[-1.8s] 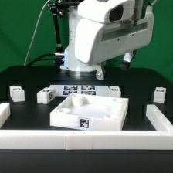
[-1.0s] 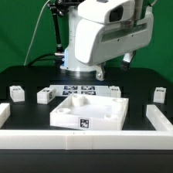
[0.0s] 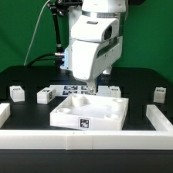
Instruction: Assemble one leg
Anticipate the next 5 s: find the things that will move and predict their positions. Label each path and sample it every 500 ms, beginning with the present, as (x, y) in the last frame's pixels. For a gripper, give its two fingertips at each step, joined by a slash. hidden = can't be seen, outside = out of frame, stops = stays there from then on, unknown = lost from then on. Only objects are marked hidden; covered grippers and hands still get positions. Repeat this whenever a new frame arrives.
white square tabletop: (91, 112) (91, 112) (91, 112) (91, 112) (90, 112) (89, 112) (89, 112) (95, 114) (103, 115) (115, 117) (120, 119)
gripper: (94, 92)/(104, 82) (96, 97)/(102, 89) (96, 98)/(102, 90) (97, 104)/(102, 96) (98, 108)/(103, 100) (100, 105)/(101, 103) (100, 104)/(101, 103) (101, 105)/(102, 104) (105, 106)/(105, 105) (112, 108)/(112, 107) (117, 109)/(117, 109)

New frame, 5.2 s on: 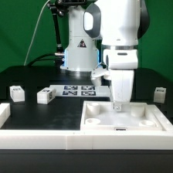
gripper: (117, 110)/(117, 109) (117, 110)/(117, 109) (118, 114)/(116, 106) (120, 104)/(118, 97) (125, 84)/(125, 79) (120, 84)/(130, 80) (126, 84)/(147, 82) (141, 84)/(164, 83) (144, 84)/(167, 84) (149, 84)/(171, 84) (143, 85)/(166, 86)

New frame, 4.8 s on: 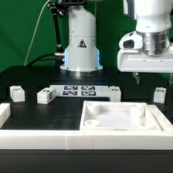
white table leg: (160, 95) (160, 95) (160, 95) (159, 95) (159, 94) (158, 94) (150, 87) (144, 81) (141, 78) (137, 73) (128, 71)
gripper: (143, 85)/(166, 86) (143, 85)/(165, 86) (146, 89)/(168, 90) (152, 90)/outside (154, 94)/(164, 95) (154, 94)/(164, 95) (143, 85)/(153, 86) (140, 80)/(150, 80) (135, 76)/(145, 75) (132, 69)/(143, 68) (127, 70)/(138, 69)

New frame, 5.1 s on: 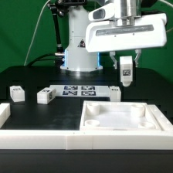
white table leg: (126, 71) (123, 70) (125, 73) (134, 81) (137, 85) (146, 95) (147, 100) (146, 104) (146, 108) (146, 109) (146, 109)
gripper: (121, 68)/(132, 67) (110, 65)/(122, 64) (118, 67)/(130, 66) (128, 79)/(141, 78) (127, 80)/(140, 80) (140, 92)/(154, 92) (138, 97)/(152, 96) (140, 100)/(154, 99) (139, 106)/(152, 105) (132, 107)/(158, 106) (130, 108)/(159, 106)

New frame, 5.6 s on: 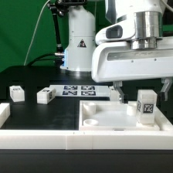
white square tabletop: (116, 118) (116, 118) (115, 118) (115, 119) (118, 120) (122, 121) stops
white table leg: (147, 109) (146, 109) (142, 109) (145, 110) (149, 111) (153, 112) stops
gripper: (129, 102)/(160, 100) (126, 102)/(157, 99) (134, 102)/(149, 100) (138, 102)/(153, 102) (140, 102)/(153, 104) (144, 101)/(151, 105) (144, 100)/(152, 107) (137, 100)/(162, 107) (136, 102)/(169, 104) (138, 102)/(169, 101) (145, 102)/(160, 102)

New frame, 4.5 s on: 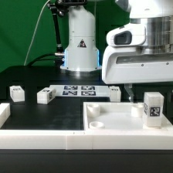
gripper: (138, 102)/(169, 101) (145, 102)/(160, 102) (147, 101)/(161, 103) (151, 101)/(159, 105) (155, 101)/(157, 106) (150, 99)/(162, 108) (144, 100)/(170, 106) (138, 102)/(171, 104) (140, 104)/(167, 104) (145, 104)/(160, 104) (144, 103)/(157, 105)

